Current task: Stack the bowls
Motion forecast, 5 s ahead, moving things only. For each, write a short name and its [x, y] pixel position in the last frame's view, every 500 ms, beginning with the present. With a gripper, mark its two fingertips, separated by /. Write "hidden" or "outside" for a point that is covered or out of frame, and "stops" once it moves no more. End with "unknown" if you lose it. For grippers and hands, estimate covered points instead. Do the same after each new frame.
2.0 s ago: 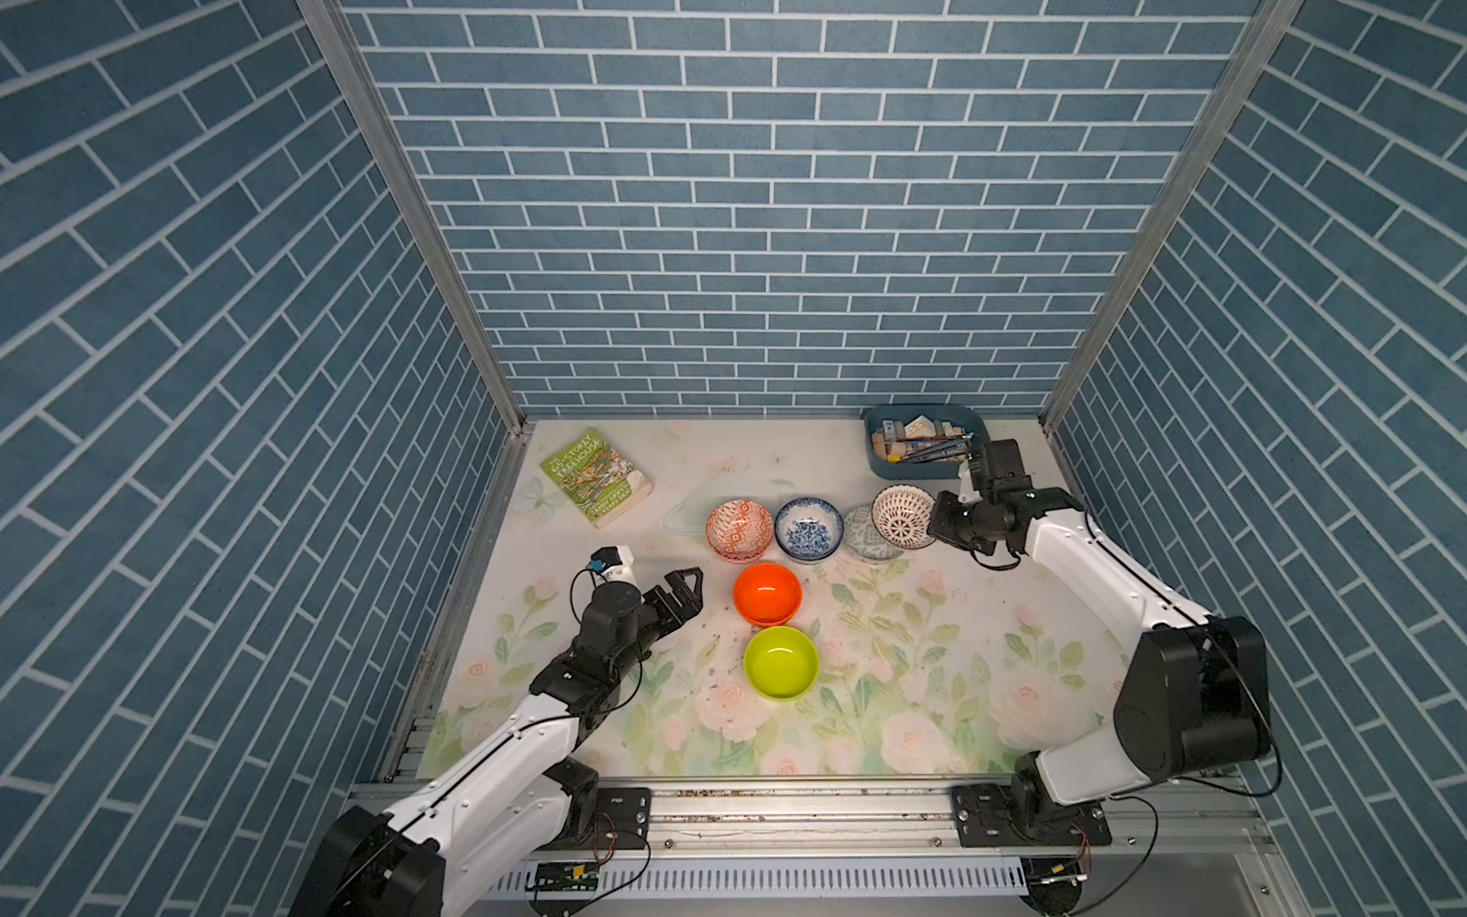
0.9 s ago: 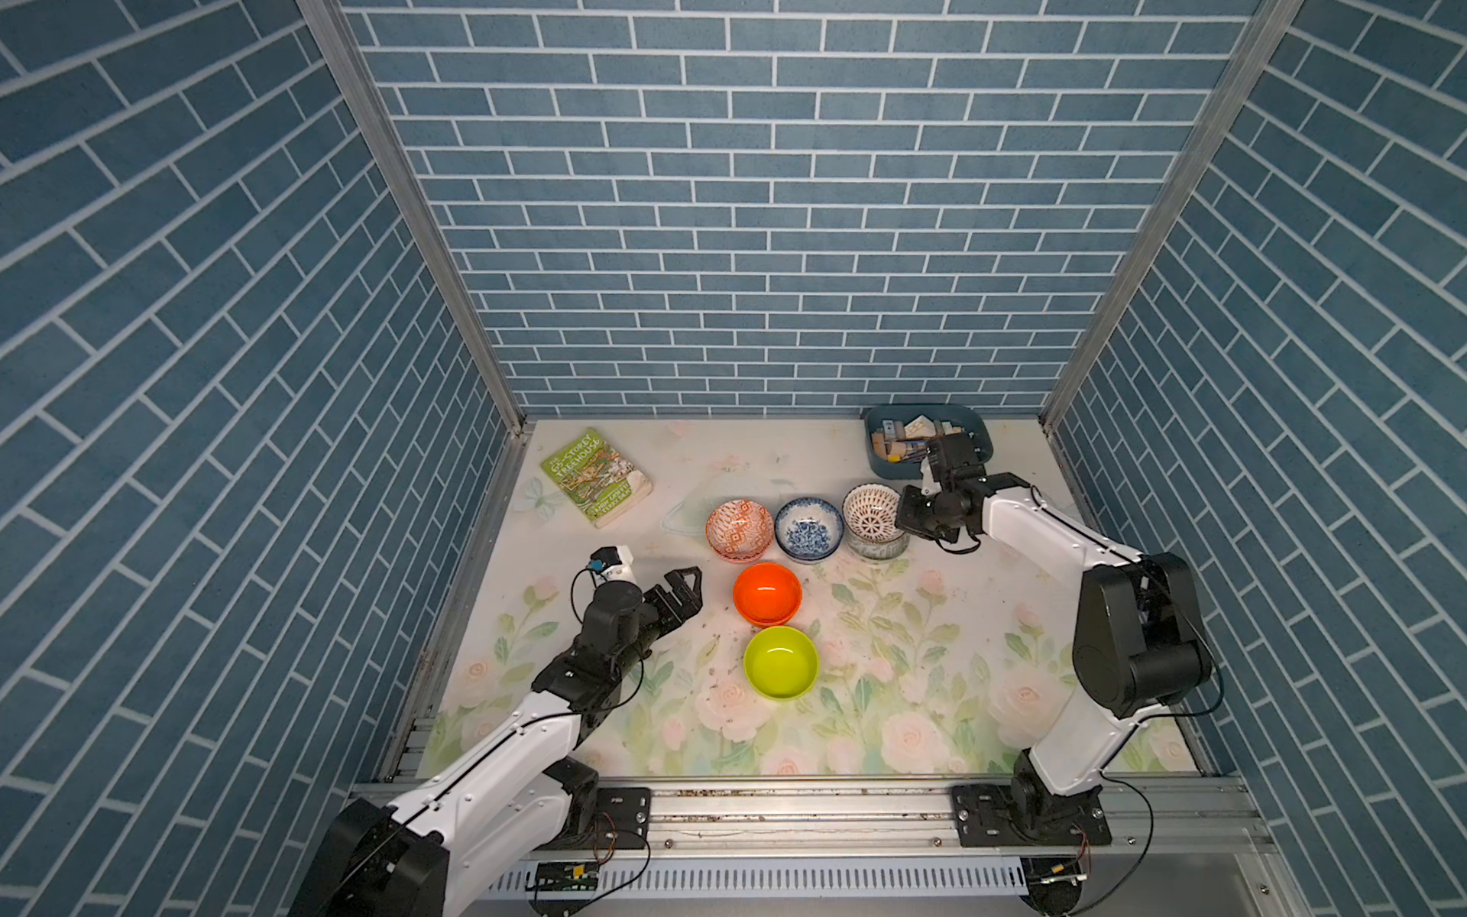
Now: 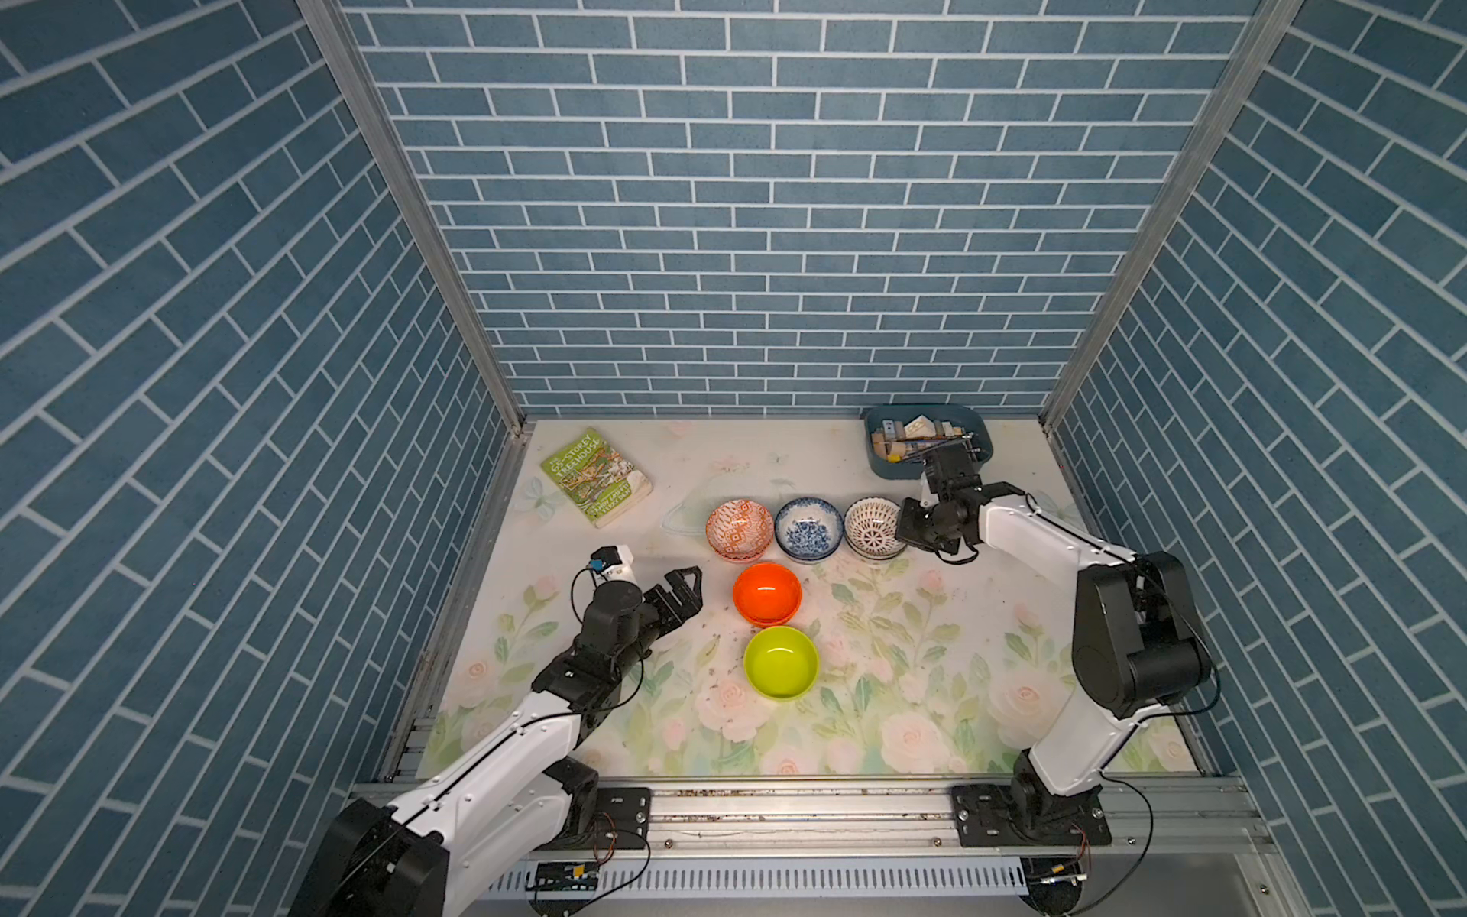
plain orange bowl: [768, 594] [768, 594] [768, 594] [768, 594] [768, 594] [768, 594] [768, 594] [768, 594] [770, 590] [787, 593] [798, 596]
robot's right gripper: [901, 534]/[904, 536] [900, 534]/[904, 535] [900, 532]/[909, 535] [905, 530]/[908, 531] [906, 536]/[908, 537] [886, 522]/[915, 532] [815, 577]/[843, 581] [786, 574]/[807, 576] [792, 581]/[799, 581] [815, 592]/[819, 592] [829, 595]/[833, 595]

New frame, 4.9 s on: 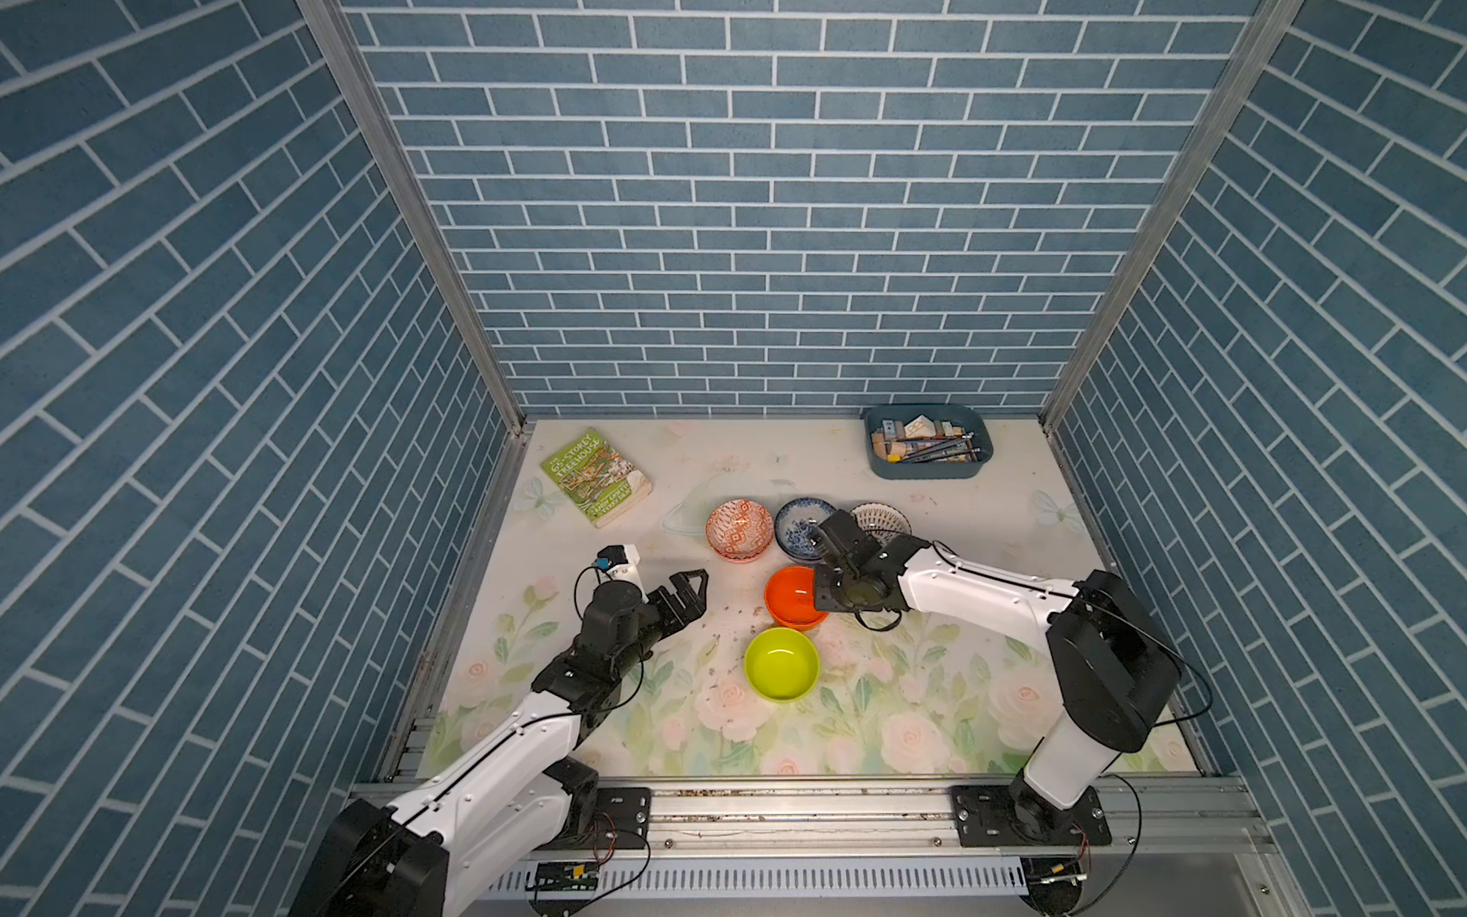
lime green bowl: [782, 663] [782, 663] [782, 663] [782, 663] [783, 656] [799, 596] stops
robot's left gripper: [665, 596]/[706, 574] [665, 596]/[705, 574] [662, 594]/[702, 572] [661, 596]/[700, 574] [660, 599]/[700, 576] [665, 602]/[703, 582] [685, 597]/[722, 584] [704, 599]/[738, 591] stops
robot's right gripper: [827, 594]/[831, 595] [817, 593]/[848, 595] [798, 651]/[829, 649] [801, 675]/[818, 673] [809, 671]/[812, 670] [838, 590]/[841, 591] [841, 590]/[844, 590] [838, 591]/[841, 591] stops

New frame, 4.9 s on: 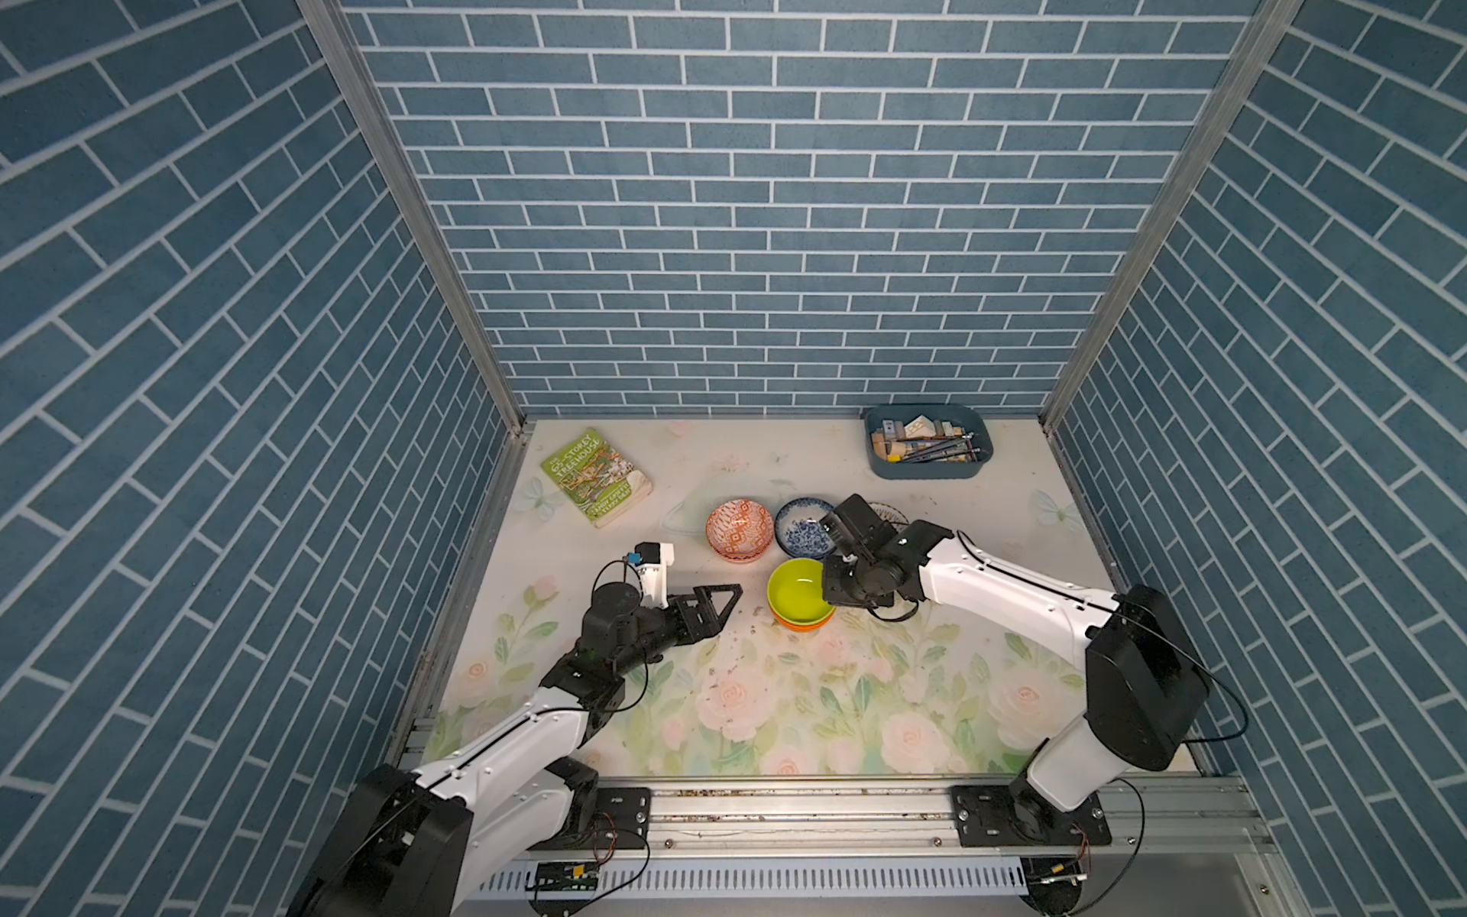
robot's left gripper: [707, 597]/[740, 590] [705, 597]/[738, 589] [692, 589]/[727, 580] [622, 533]/[674, 513] [529, 549]/[592, 523] [520, 559]/[580, 532] [533, 554]/[592, 532] [544, 552]/[604, 535] stops
robot's right gripper: [828, 591]/[844, 593] [827, 586]/[850, 588] [851, 534]/[907, 544] [924, 529]/[990, 544] [955, 534]/[1022, 549] [985, 552]/[1052, 568] [986, 558]/[1052, 569] [975, 546]/[1038, 551] stops

